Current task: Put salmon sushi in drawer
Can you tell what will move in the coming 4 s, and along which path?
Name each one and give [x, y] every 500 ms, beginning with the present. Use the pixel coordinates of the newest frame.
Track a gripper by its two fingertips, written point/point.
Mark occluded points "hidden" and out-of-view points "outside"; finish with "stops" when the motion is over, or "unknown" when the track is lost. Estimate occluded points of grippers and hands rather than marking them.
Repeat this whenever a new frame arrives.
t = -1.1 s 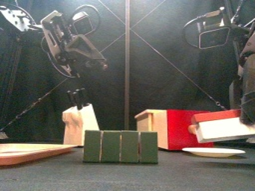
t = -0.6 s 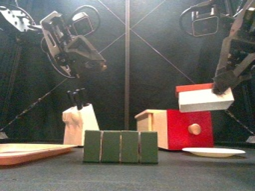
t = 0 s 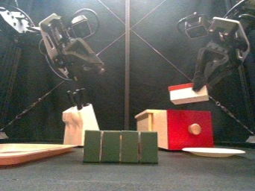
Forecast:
salmon sushi block: [188, 93] [184, 88] [179, 82] [178, 89] [180, 104] [180, 109] [179, 110] [179, 110] hidden
left gripper: [76, 80]/[102, 71] [76, 82]/[102, 73] [76, 84]/[102, 75] [76, 85]/[102, 76] [76, 86]/[102, 77] [76, 86]/[102, 77] [76, 87]/[102, 78] [76, 89]/[102, 80] [76, 90]/[102, 81]
right gripper: [196, 90]/[200, 90] [191, 85]/[195, 85] [186, 80]/[189, 80] [184, 87]/[187, 87] [186, 103]/[188, 103] [187, 107]/[189, 107] [186, 108]/[188, 108] [185, 108]/[187, 107] [185, 108]/[185, 108]

